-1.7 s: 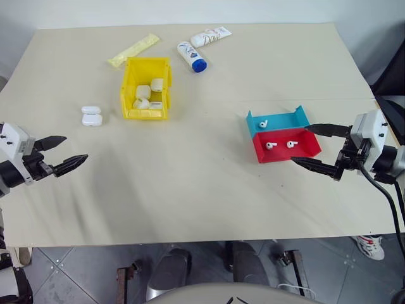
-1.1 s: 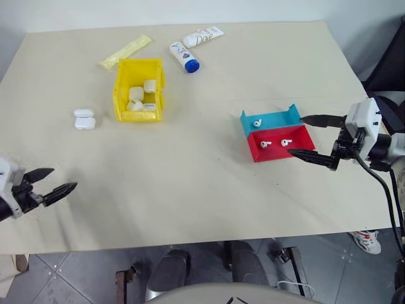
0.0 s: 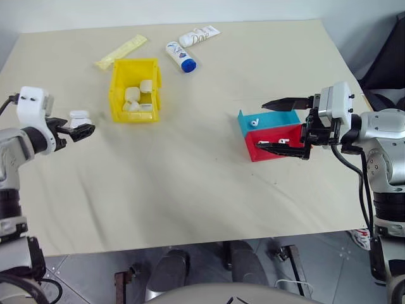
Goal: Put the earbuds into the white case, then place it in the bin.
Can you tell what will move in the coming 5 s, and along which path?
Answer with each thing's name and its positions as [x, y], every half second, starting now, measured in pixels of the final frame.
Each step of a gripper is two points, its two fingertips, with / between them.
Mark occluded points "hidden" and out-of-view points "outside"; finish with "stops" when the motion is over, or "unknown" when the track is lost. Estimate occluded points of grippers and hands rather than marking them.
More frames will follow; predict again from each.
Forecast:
white earbud case: [80, 121] [84, 120] [87, 118] [90, 117] [88, 131] [86, 144] [89, 150] [93, 148] [100, 145] [104, 147] [108, 146]
left gripper: [68, 121]/[96, 126] [74, 119]/[99, 124] [81, 118]/[103, 123] [85, 117]/[106, 122] [81, 131]/[102, 137] [77, 145]/[98, 152] [79, 151]/[100, 157] [83, 149]/[104, 156] [92, 147]/[112, 154] [95, 149]/[118, 158] [99, 147]/[121, 158]
right gripper: [261, 106]/[255, 145] [263, 108]/[257, 148] [265, 111]/[259, 151] [266, 113]/[260, 153] [264, 113]/[259, 152] [262, 112]/[257, 150] stops

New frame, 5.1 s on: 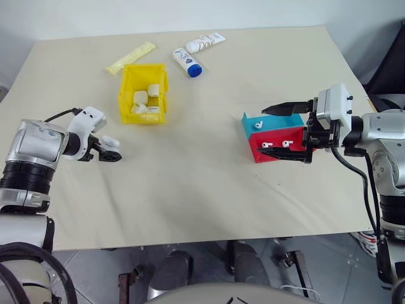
white earbud case: [109, 145] [109, 146] [125, 140] [161, 126] [198, 127] [213, 136] [214, 141] [212, 143] [208, 143] stops
left gripper: [100, 146]/[122, 157] [102, 145]/[121, 156] [120, 136]/[138, 149] [160, 118]/[175, 137] [202, 116]/[211, 141] [218, 124]/[224, 151] [220, 129]/[225, 155] [217, 130]/[224, 157] [215, 130]/[221, 158] stops
right gripper: [261, 111]/[256, 149] [261, 114]/[256, 151] [264, 115]/[259, 152] [274, 117]/[265, 154] [303, 139]/[284, 169] [327, 150]/[304, 178] [324, 141]/[308, 167] [302, 131]/[295, 155] [290, 129]/[285, 153] [293, 129]/[289, 149] [289, 132]/[287, 148]

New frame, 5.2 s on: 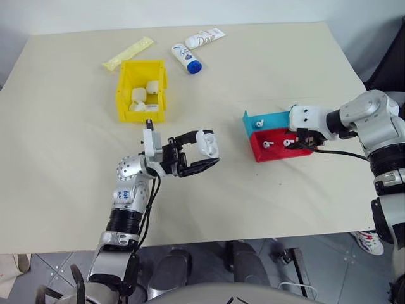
white earbud case: [207, 144] [206, 147] [204, 147] [208, 144] [217, 141] [222, 139] [227, 137] [228, 137] [230, 138] [229, 134] [227, 129]
white earbud: [289, 143] [289, 143] [289, 142] [276, 132] [251, 116] [241, 118] [232, 121] [231, 126] [234, 130] [233, 128] [231, 124]
left gripper: [213, 132]/[220, 159] [212, 134]/[220, 161] [209, 134]/[218, 161] [214, 132]/[221, 159] [225, 129]/[229, 156] [229, 127]/[234, 155] [233, 126]/[238, 154] [235, 127]/[239, 155] [236, 127]/[240, 155] [236, 123]/[239, 151] [235, 118]/[237, 146]
right gripper: [287, 133]/[285, 148] [286, 134]/[285, 149] [286, 137]/[285, 144] [273, 128]/[271, 136] [247, 111]/[245, 121] [238, 113]/[235, 123] [229, 114]/[225, 124] [230, 119]/[226, 129] [232, 124]/[229, 134] [242, 119]/[235, 134] [256, 110]/[245, 134]

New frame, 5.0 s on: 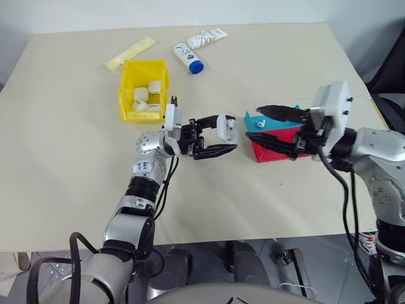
white earbud case: [227, 129] [213, 123] [203, 119] [196, 121] [194, 125] [190, 127] stops
white earbud: [231, 124] [216, 118] [206, 114] [198, 115] [196, 120] [192, 121] stops
white earbud: [261, 123] [261, 123] [261, 123] [260, 123] [259, 123] [258, 123] [257, 127] [254, 130] stops
red and blue tray: [282, 134] [281, 134] [281, 134] [280, 134] [280, 134] [278, 134] [277, 137] [276, 140] stops
left gripper: [235, 118]/[237, 146] [219, 112]/[224, 138] [208, 108]/[215, 134] [200, 110]/[208, 134] [197, 114]/[207, 138] [194, 115]/[204, 139] [192, 115]/[203, 139] [191, 115]/[202, 139] [190, 113]/[202, 137] stops
right gripper: [256, 110]/[245, 134] [288, 106]/[275, 127] [298, 107]/[286, 127] [293, 107]/[285, 125] [280, 105]/[276, 118] [272, 111]/[268, 123] [265, 115]/[262, 127] [258, 118]/[255, 130] [257, 119]/[254, 130] [256, 119]/[253, 131] [256, 121]/[251, 132]

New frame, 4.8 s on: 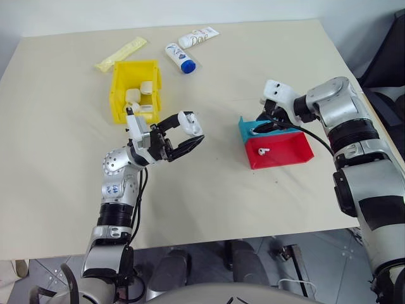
white earbud case: [190, 124] [190, 124] [190, 124] [190, 124] [203, 126] [213, 126] [219, 125] [224, 124] [228, 126] [227, 129] [225, 128]
white earbud: [191, 118] [191, 118] [191, 118] [191, 118] [205, 120] [216, 121] [222, 120] [228, 119] [232, 120] [231, 123] [228, 123]
white earbud: [254, 131] [254, 131] [254, 131] [254, 130] [250, 116] [243, 113] [236, 118] [228, 124] [229, 127] [230, 130] [230, 131]
left gripper: [193, 113]/[204, 136] [193, 112]/[205, 136] [193, 112]/[205, 136] [192, 112]/[204, 135] [206, 115]/[216, 139] [218, 116]/[225, 141] [225, 115]/[230, 141] [232, 114]/[235, 141] [236, 116]/[239, 143] [235, 118]/[237, 145] [232, 118]/[234, 144]
right gripper: [256, 120]/[252, 131] [255, 123]/[250, 134] [255, 125]/[250, 135] [255, 127]/[251, 134] [249, 113]/[246, 120] [243, 110]/[239, 117] [236, 115]/[232, 122] [230, 121]/[224, 127] [231, 123]/[225, 131] [231, 127]/[225, 134] [232, 129]/[225, 134]

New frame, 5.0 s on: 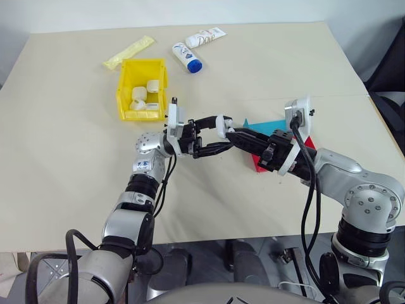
white earbud case: [225, 128] [222, 129] [222, 129] [223, 128] [224, 127] [223, 125] [222, 124] [226, 123] [230, 125] [232, 125] [229, 115]
left gripper: [232, 118]/[234, 144] [229, 119]/[231, 145] [229, 119]/[231, 145] [230, 118]/[233, 144] [231, 117]/[234, 143] [230, 115]/[233, 141] [229, 114]/[232, 138] [231, 113]/[235, 138] [235, 116]/[238, 141] [234, 114]/[239, 140] [230, 102]/[237, 129]
right gripper: [232, 129]/[225, 134] [229, 129]/[222, 136] [228, 129]/[222, 136] [230, 128]/[225, 135] [233, 128]/[226, 136] [235, 129]/[229, 137] [237, 130]/[231, 138] [245, 120]/[242, 125] [225, 112]/[225, 115] [222, 116]/[223, 119] [245, 125]/[245, 128]

